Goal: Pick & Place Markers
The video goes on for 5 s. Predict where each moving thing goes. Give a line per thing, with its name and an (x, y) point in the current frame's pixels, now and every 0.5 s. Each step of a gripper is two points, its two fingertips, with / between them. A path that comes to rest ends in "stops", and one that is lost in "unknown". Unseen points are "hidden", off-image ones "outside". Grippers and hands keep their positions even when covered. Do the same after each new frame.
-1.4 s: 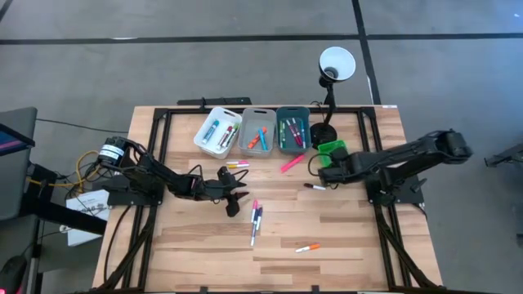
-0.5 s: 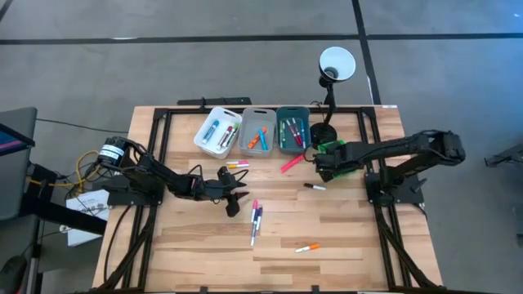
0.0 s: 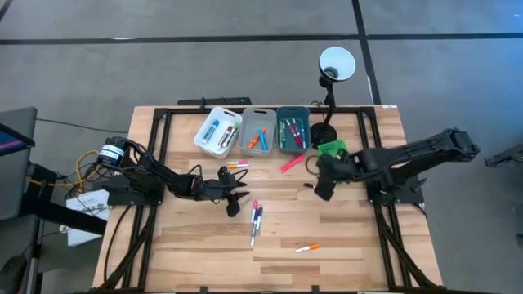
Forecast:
white marker with black cap: (315, 187) hidden hidden hidden hidden hidden (330, 155) hidden hidden hidden hidden
robot's left gripper: (247, 186)/(249, 193) (248, 186)/(250, 192) (249, 185)/(251, 192) (249, 185)/(251, 192) (249, 185)/(251, 192) (249, 185)/(251, 192) (249, 185)/(251, 192) (249, 185)/(251, 192) (249, 185)/(251, 192) (257, 197)/(258, 203) (251, 205)/(253, 211)
robot's right gripper: (318, 177)/(322, 171) (319, 191)/(321, 184) (313, 190)/(315, 184) (311, 187)/(311, 186) (317, 177)/(318, 176) (339, 155)/(341, 154) (337, 158)/(339, 157) (334, 163)/(336, 161) (334, 163)/(337, 162) (331, 157)/(337, 154) (309, 159)/(313, 153)

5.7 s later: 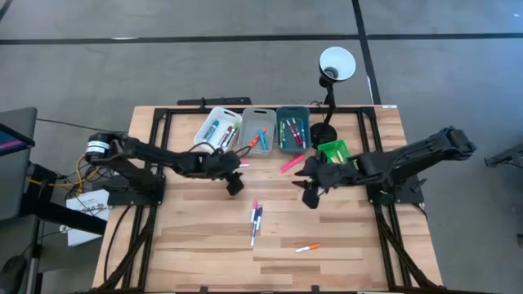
white marker with yellow cap: (238, 166) (238, 166) (235, 166) hidden hidden hidden hidden hidden hidden (249, 184) (254, 188)
robot's left gripper: (239, 169)/(242, 175) (235, 162)/(238, 168) (233, 163)/(236, 169) (240, 179)/(241, 184) (240, 165)/(243, 176) (237, 162)/(243, 168) (229, 161)/(236, 167) (226, 164)/(232, 168) (228, 168)/(231, 169) (249, 181)/(250, 183) (262, 192)/(263, 193)
robot's right gripper: (293, 182)/(295, 175) (293, 192)/(292, 184) (290, 190)/(289, 183) (291, 195)/(290, 188) (291, 194)/(290, 187) (291, 195)/(290, 187) (293, 198)/(291, 191) (293, 198)/(291, 191) (293, 198)/(292, 191) (284, 197)/(284, 190) (270, 205)/(269, 195)

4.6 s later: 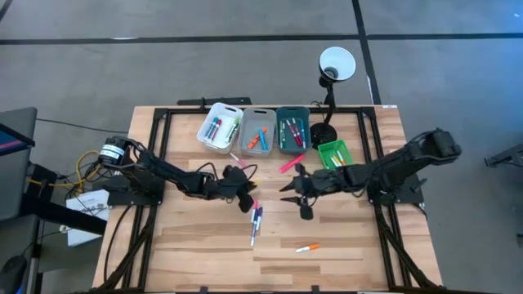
white marker with yellow cap: (249, 184) (255, 190) (257, 193) (258, 198) (262, 197) (271, 196) (279, 194) hidden hidden hidden hidden
robot's left gripper: (255, 184)/(255, 185) (262, 192)/(263, 194) (262, 193)/(263, 195) (263, 198)/(263, 201) (264, 197)/(265, 199) (264, 195)/(265, 199) (261, 179)/(264, 185) stops
robot's right gripper: (281, 199)/(280, 192) (269, 205)/(267, 194) (268, 200)/(267, 190) (266, 203)/(265, 193) (267, 201)/(266, 194) (267, 199)/(267, 197) (286, 184)/(286, 182) (332, 161)/(333, 160) (340, 165)/(341, 164) (343, 167)/(345, 166) (343, 169)/(345, 168)

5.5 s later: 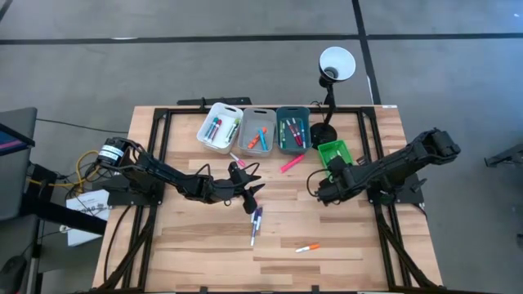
robot's left gripper: (261, 178)/(265, 184) (262, 178)/(265, 184) (262, 177)/(265, 183) (262, 178)/(265, 184) (247, 166)/(249, 173) (244, 160)/(244, 168) (243, 162)/(243, 170) (244, 166)/(243, 174) (242, 158)/(241, 166) (241, 158)/(241, 162) (238, 160)/(238, 160)
robot's right gripper: (341, 171)/(343, 169) (335, 172)/(341, 168) (303, 171)/(307, 165) (311, 168)/(313, 162) (305, 184)/(306, 178) stops

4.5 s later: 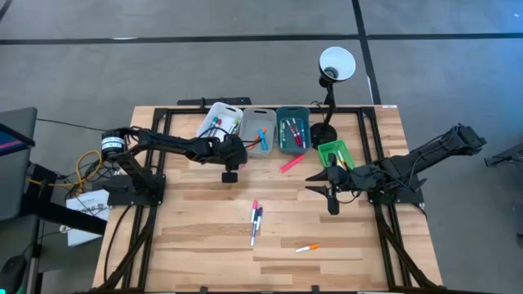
white marker with pink cap: hidden hidden hidden hidden (245, 178) hidden hidden (248, 177) (260, 180) (265, 183) (266, 183)
robot's left gripper: (241, 158)/(241, 162) (238, 160)/(238, 160) (239, 153)/(239, 153) (241, 155)/(241, 155) (249, 169)/(249, 169) (248, 177)/(247, 185) (247, 176)/(245, 185) (246, 178)/(246, 180) (257, 181)/(257, 183) (264, 182)/(263, 184) (265, 182)/(265, 184)
robot's right gripper: (305, 187)/(306, 181) (305, 187)/(306, 181) (305, 188)/(305, 182) (305, 188)/(305, 182) (303, 189)/(304, 183) (288, 193)/(288, 185) (288, 193)/(288, 182) (286, 192)/(287, 183) (274, 188)/(276, 180) (268, 189)/(269, 181) (268, 187)/(269, 184)

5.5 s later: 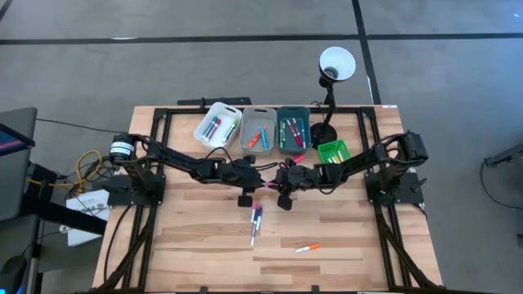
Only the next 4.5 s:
white marker with pink cap: (268, 184) (279, 179) (303, 168) (328, 157) hidden hidden (332, 163) stops
robot's left gripper: (265, 182)/(264, 185) (266, 176)/(266, 183) (266, 174)/(266, 185) (266, 174)/(267, 185) (267, 174)/(267, 185) (267, 188)/(267, 198) (265, 197)/(266, 207) (265, 189)/(267, 199) stops
robot's right gripper: (269, 187)/(269, 185) (273, 187)/(273, 185) (314, 172)/(316, 171) (341, 164)/(343, 164) (336, 171)/(340, 167) (324, 168)/(330, 162) (315, 207)/(316, 199) (315, 236)/(314, 229) (308, 255)/(306, 246) (303, 252)/(302, 248)

